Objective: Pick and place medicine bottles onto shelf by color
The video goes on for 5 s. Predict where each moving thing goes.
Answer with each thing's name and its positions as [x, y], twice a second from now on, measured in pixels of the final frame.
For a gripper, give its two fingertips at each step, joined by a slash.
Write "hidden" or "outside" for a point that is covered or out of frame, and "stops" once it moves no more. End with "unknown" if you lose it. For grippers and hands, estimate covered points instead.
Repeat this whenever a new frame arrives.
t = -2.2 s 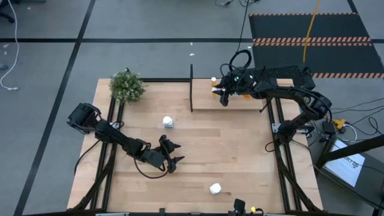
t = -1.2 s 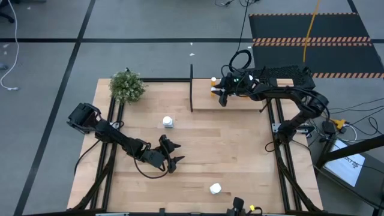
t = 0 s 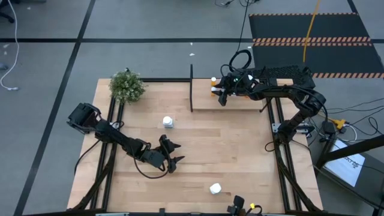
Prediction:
robot's left gripper: [181, 146]/[185, 156] [181, 146]/[185, 156] [181, 147]/[185, 157] [188, 154]/[191, 165] [189, 151]/[192, 162] [182, 147]/[186, 158] [167, 126]/[170, 137] [166, 115]/[169, 126] [168, 116]/[169, 126] [168, 116]/[170, 126] [165, 120]/[168, 130]
robot's right gripper: [212, 91]/[214, 86] [213, 89]/[215, 84] [218, 109]/[219, 102] [221, 131]/[220, 124] [221, 135]/[220, 128] [222, 136]/[222, 129] [222, 136]/[221, 128] [222, 132]/[221, 124] stops

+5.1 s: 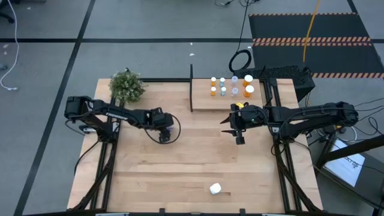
white medicine bottle: [169, 127] [169, 128] [170, 128] [170, 128] [173, 128] [180, 130] [182, 130] [182, 130] [183, 130] [184, 129] [189, 118]
robot's left gripper: [167, 121]/[169, 130] [169, 125]/[172, 133] [169, 127]/[171, 135] [169, 129]/[171, 135] [173, 128]/[175, 133] [182, 129]/[182, 135] [182, 129]/[183, 135] [183, 129]/[183, 135] [184, 129]/[185, 135] [184, 128]/[185, 135] [183, 128]/[185, 139]
robot's right gripper: [221, 131]/[221, 123] [221, 130]/[220, 123] [220, 130]/[219, 122] [220, 129]/[219, 122] [211, 123]/[212, 116] [193, 129]/[193, 122] [185, 135]/[185, 125] [183, 133]/[182, 124] [183, 132]/[182, 125] [183, 132]/[183, 126] [187, 126]/[186, 120]

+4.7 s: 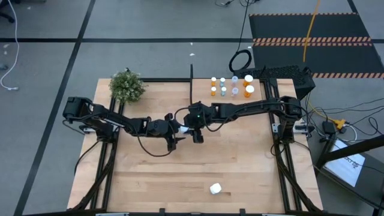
white medicine bottle: [184, 129] [192, 111] [200, 91] [205, 71] [204, 61] [201, 58] [200, 65] [200, 72] [200, 77] stops
robot's right gripper: [184, 132]/[184, 126] [190, 118]/[190, 111] [199, 97]/[198, 89] [206, 72]/[206, 65] [201, 62]/[200, 55] [201, 60]/[200, 54] [199, 67]/[199, 61] [198, 74]/[198, 69] [198, 77]/[198, 72] [198, 82]/[198, 77] [198, 82]/[198, 77]

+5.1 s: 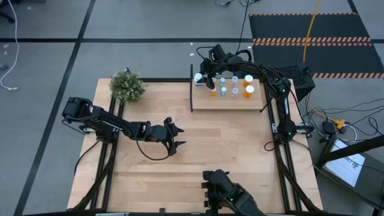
robot's left gripper: [184, 132]/[186, 142] [184, 132]/[186, 142] [184, 132]/[186, 142] [184, 132]/[186, 142] [184, 132]/[186, 142] [184, 132]/[186, 142] [184, 132]/[185, 142] [184, 138]/[185, 148] [186, 145]/[187, 157] [200, 172]/[199, 185] [209, 187]/[209, 200]
robot's right gripper: [198, 82]/[198, 77] [199, 81]/[198, 76] [199, 82]/[199, 76] [200, 84]/[200, 78] [200, 84]/[200, 78] [201, 83]/[201, 76] [207, 77]/[208, 69] [219, 96]/[220, 86] [226, 130]/[227, 119] [224, 155]/[223, 144] [228, 178]/[226, 168]

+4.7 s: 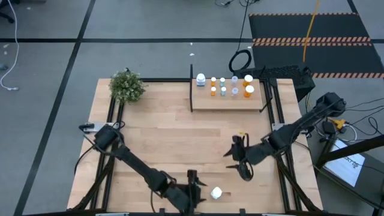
white medicine bottle: [216, 193] [216, 193] [216, 193] [216, 193] [216, 193] [213, 190] [210, 184] [208, 180] stops
robot's left gripper: [206, 183]/[205, 196] [207, 184]/[207, 197] [206, 180]/[206, 193] [204, 179]/[205, 191] [203, 178]/[204, 191] [201, 180]/[202, 192] [201, 181]/[202, 193] [200, 179]/[202, 191] [197, 176]/[199, 188] stops
robot's right gripper: [226, 166]/[224, 156] [228, 182]/[226, 172] [226, 192]/[222, 181] [223, 196]/[218, 184] [219, 196]/[214, 187] [218, 194]/[215, 187] [213, 185]/[211, 178] [211, 182]/[210, 175] [212, 187]/[209, 175] [210, 186]/[207, 175] [209, 184]/[207, 177]

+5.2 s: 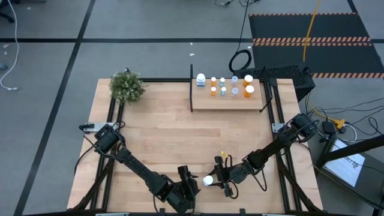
white medicine bottle: [208, 181] [207, 179] [207, 177] [207, 177] [208, 179] [208, 178] [208, 177] [211, 146] [209, 115] [202, 94] [200, 88]
robot's left gripper: [198, 177]/[200, 189] [200, 173]/[203, 184] [199, 170]/[203, 181] [200, 171]/[204, 182] [202, 171]/[205, 182] [203, 171]/[206, 182] [201, 173]/[203, 185] [191, 162]/[193, 173] [194, 150]/[196, 161] [184, 139]/[187, 150] [183, 142]/[186, 152]
robot's right gripper: [208, 184]/[206, 177] [206, 180]/[205, 172] [207, 180]/[205, 172] [208, 184]/[206, 173] [210, 183]/[208, 175] [210, 183]/[208, 174] [210, 181]/[208, 173] [211, 151]/[211, 143] [210, 119]/[210, 111] [203, 97]/[203, 90] [200, 90]/[200, 83]

